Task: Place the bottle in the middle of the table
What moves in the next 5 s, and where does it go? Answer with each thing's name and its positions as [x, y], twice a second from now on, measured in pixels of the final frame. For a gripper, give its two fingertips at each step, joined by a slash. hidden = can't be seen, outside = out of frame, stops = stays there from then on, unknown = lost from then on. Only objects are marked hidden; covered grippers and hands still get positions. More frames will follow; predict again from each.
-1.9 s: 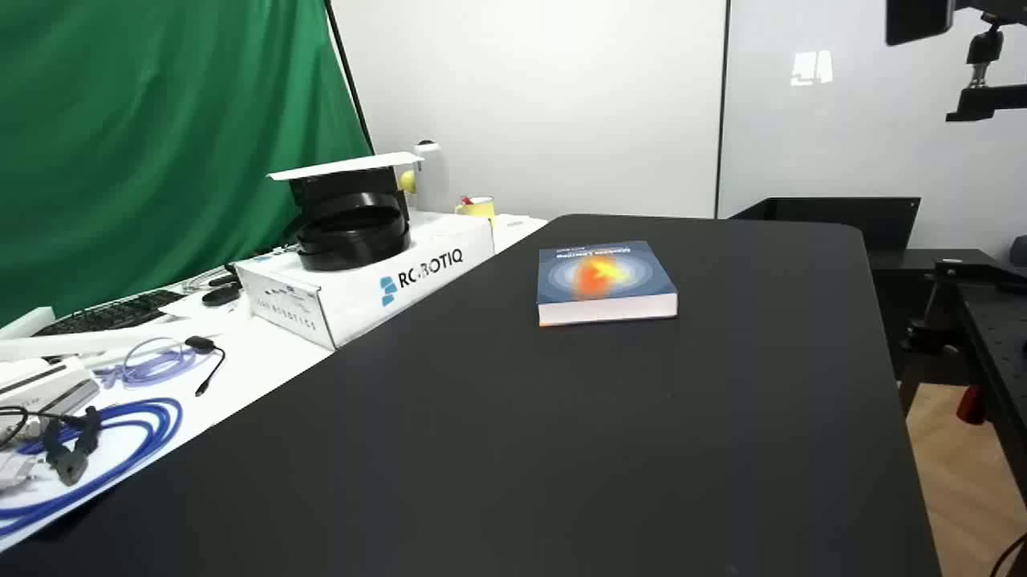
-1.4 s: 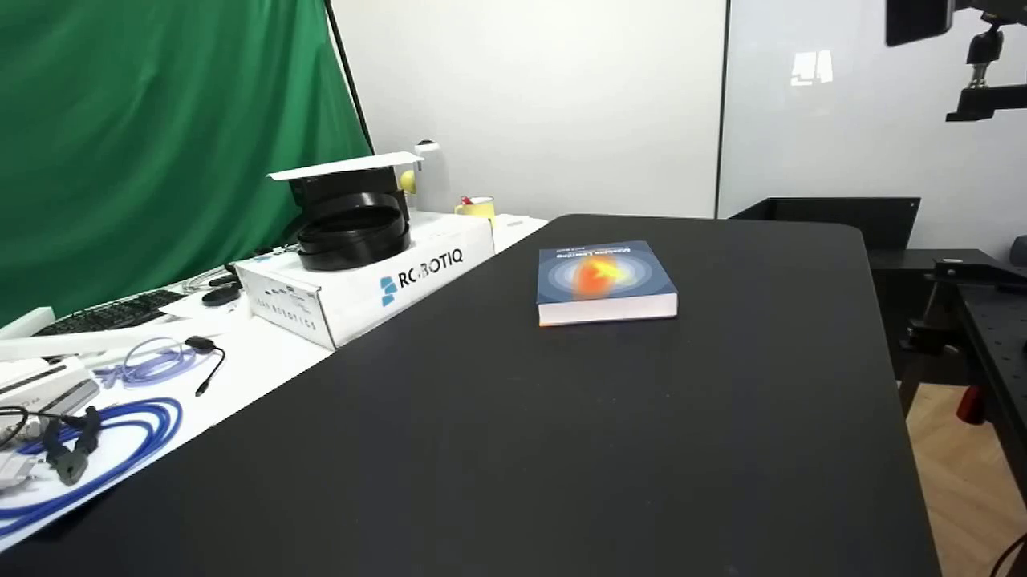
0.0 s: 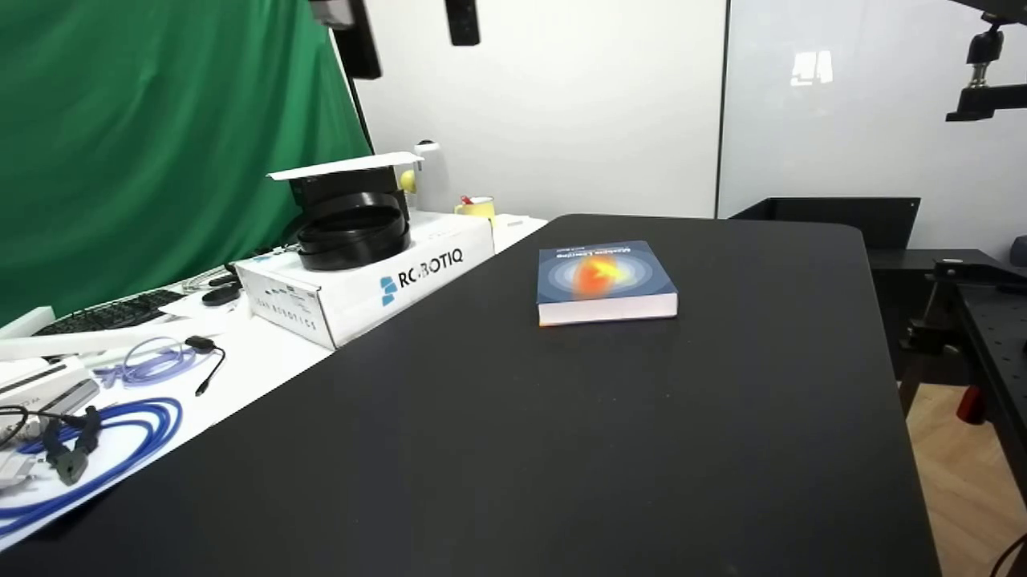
black two-finger gripper: [367, 77]/[465, 43] [247, 144]/[377, 93] [241, 138]/[371, 88] [157, 174]/[293, 126] [28, 279]/[160, 217] [0, 412]/[27, 340] [0, 427]/[48, 351] [0, 495]/[43, 416] [0, 559]/[41, 494] [0, 575]/[78, 537] [0, 575]/[128, 555]

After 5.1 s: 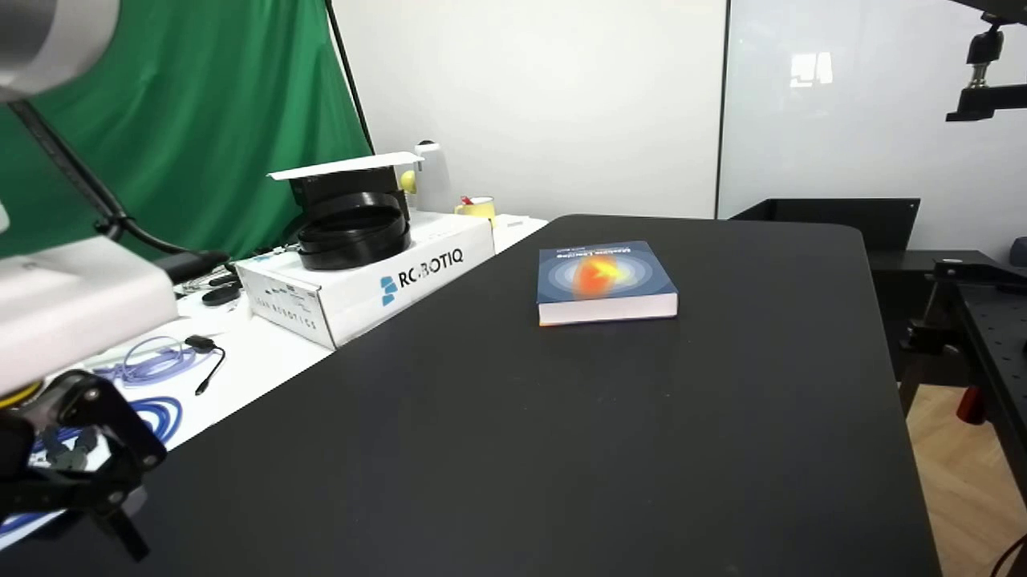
white pill bottle: hidden hidden hidden [92, 536] [219, 362] [353, 301] [487, 241] [560, 266] [591, 319] [635, 359] [644, 357]
black two-finger gripper: [0, 575]/[141, 558] [0, 575]/[141, 575] [23, 575]/[121, 575] [41, 535]/[138, 520] [171, 346]/[241, 308] [318, 283]/[372, 254] [465, 220]/[504, 199] [547, 246]/[582, 227] [580, 301]/[613, 282] [623, 340]/[654, 319] [624, 335]/[664, 312]

